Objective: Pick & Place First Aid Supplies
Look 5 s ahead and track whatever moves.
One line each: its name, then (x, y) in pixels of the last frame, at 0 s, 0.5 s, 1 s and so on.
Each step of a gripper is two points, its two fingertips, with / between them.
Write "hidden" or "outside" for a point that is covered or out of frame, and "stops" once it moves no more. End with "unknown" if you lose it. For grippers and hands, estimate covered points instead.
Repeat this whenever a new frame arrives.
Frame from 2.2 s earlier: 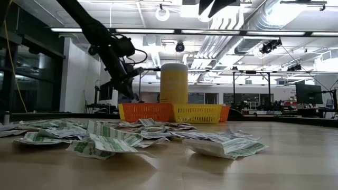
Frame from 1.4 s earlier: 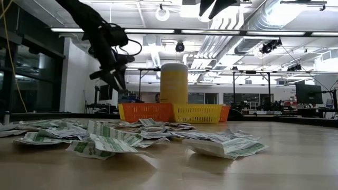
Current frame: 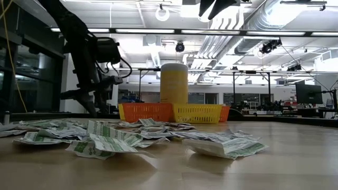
green and white bandage packet: (108, 122) (108, 122) (108, 122) (108, 122) (108, 122) (101, 118) (117, 80) (131, 43) (140, 24) stops
robot's left gripper: (97, 117)/(105, 114) (98, 120)/(106, 117) (97, 124)/(104, 122) (97, 126)/(100, 125) (94, 130)/(94, 130) (91, 110)/(91, 110) (106, 74)/(106, 74) (121, 40)/(121, 40) (127, 26)/(127, 26) stops
robot's right gripper: (201, 17)/(209, 19) (201, 17)/(209, 19) (201, 17)/(209, 20) (200, 17)/(209, 20) (201, 17)/(209, 21) (198, 16)/(206, 20) (170, 12)/(177, 20) (151, 12)/(158, 23) (149, 12)/(154, 23) (148, 15)/(153, 26) (147, 20)/(150, 27)

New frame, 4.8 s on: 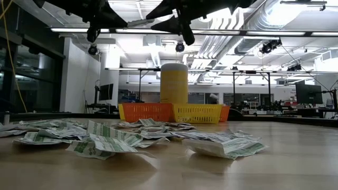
green and white bandage packet: (140, 23) (140, 24) (140, 24) (174, 44) (207, 68) (208, 92) (206, 101) hidden hidden hidden hidden
robot's left gripper: (127, 25)/(127, 25) (127, 25)/(127, 25) (127, 26)/(127, 24) (120, 31)/(124, 23) (115, 33)/(118, 24) (115, 33)/(118, 24) (114, 34)/(118, 24) (111, 39)/(116, 30) (111, 49)/(115, 40) (107, 66)/(113, 57) (86, 78)/(90, 69)
robot's right gripper: (147, 17)/(151, 26) (147, 21)/(148, 24) (148, 24)/(148, 24) (176, 37)/(176, 37) (213, 61)/(213, 61) (209, 87)/(209, 87) (206, 96)/(206, 96) (210, 92)/(216, 96) (215, 78)/(221, 83) (225, 47)/(230, 52) (221, 36)/(225, 42)

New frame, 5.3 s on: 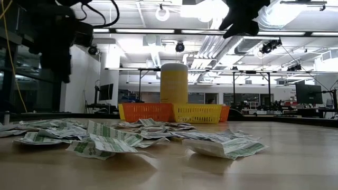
green and white bandage packet: (36, 125) (36, 125) (36, 125) (35, 125) (34, 125) (29, 122) (33, 108) (78, 72) (132, 23) (138, 14) (139, 14)
robot's left gripper: (66, 83)/(67, 75) (49, 94)/(46, 89) (39, 108)/(32, 105) (39, 118)/(27, 118) (37, 130)/(29, 132) (24, 134)/(24, 134) (38, 107)/(38, 107) (90, 76)/(90, 76) (135, 16)/(135, 16) (138, 10)/(138, 10) (138, 10)/(138, 10)
robot's right gripper: (219, 30)/(223, 37) (219, 22)/(222, 31) (220, 18)/(222, 28) (220, 18)/(222, 27) (220, 18)/(222, 27) (221, 18)/(222, 27) (221, 12)/(222, 23) outside/(212, 7) outside/(179, 6) (144, 0)/(150, 11) (142, 13)/(147, 21)

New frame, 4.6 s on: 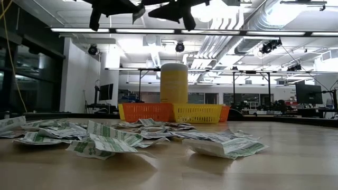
green and white bandage packet: (138, 14) (139, 14) (139, 15) (162, 33) (192, 68) (196, 89) (194, 99) hidden hidden hidden hidden
robot's left gripper: (138, 10)/(138, 10) (138, 10)/(138, 10) (138, 10)/(138, 10) (127, 15)/(132, 7) (110, 22)/(114, 15) (109, 25)/(113, 17) (107, 28)/(112, 20) (107, 28)/(111, 20) (100, 40)/(105, 32) stops
robot's right gripper: (142, 3)/(148, 13) (142, 15)/(146, 21) (143, 17)/(143, 17) (159, 30)/(159, 30) (203, 69)/(203, 69) (199, 92)/(199, 92) (198, 99)/(198, 99) (196, 96)/(201, 99) (192, 75)/(196, 80) (187, 73)/(186, 75) (181, 108)/(179, 108)

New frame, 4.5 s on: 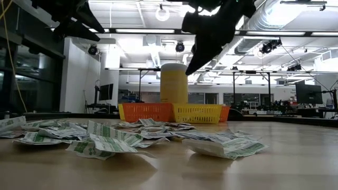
white printed bandage packet: (178, 125) (178, 125) (178, 125) (178, 124) (167, 98) (150, 55) (136, 15) (136, 2) stops
robot's left gripper: (100, 40)/(105, 32) (100, 40)/(105, 32) (100, 40)/(105, 32) (100, 40)/(105, 32) (100, 40)/(105, 32) (102, 37)/(106, 29) (122, 24)/(123, 16) (129, 0)/outside (128, 4)/outside outside outside
robot's right gripper: (187, 73)/(186, 75) (181, 108)/(179, 108) (184, 126)/(182, 123) (185, 125)/(184, 124) (184, 124)/(184, 124) (169, 82)/(169, 83) (141, 11)/(141, 11) outside outside outside outside

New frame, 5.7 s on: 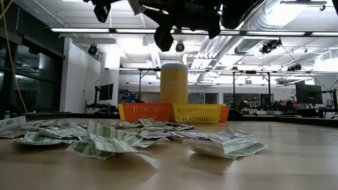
white printed bandage packet: (136, 5) (134, 39) (140, 73) (139, 96) hidden hidden hidden hidden hidden hidden hidden
robot's left gripper: outside (134, 35)/(134, 35) (140, 71)/(140, 71) (140, 91)/(140, 91) (139, 94)/(142, 92) (141, 80)/(145, 76) (134, 68)/(137, 63) (131, 60)/(133, 55) (119, 51)/(121, 45) (117, 49)/(118, 43) (116, 50)/(117, 45)
robot's right gripper: (140, 2)/(139, 7) (160, 25)/(161, 33) (174, 37)/(177, 44) (177, 42)/(181, 47) (179, 45)/(183, 50) (181, 49)/(184, 54) (188, 75)/(189, 78) (190, 104)/(187, 102) (185, 112)/(181, 109) (183, 121)/(178, 116) (184, 121)/(178, 117)

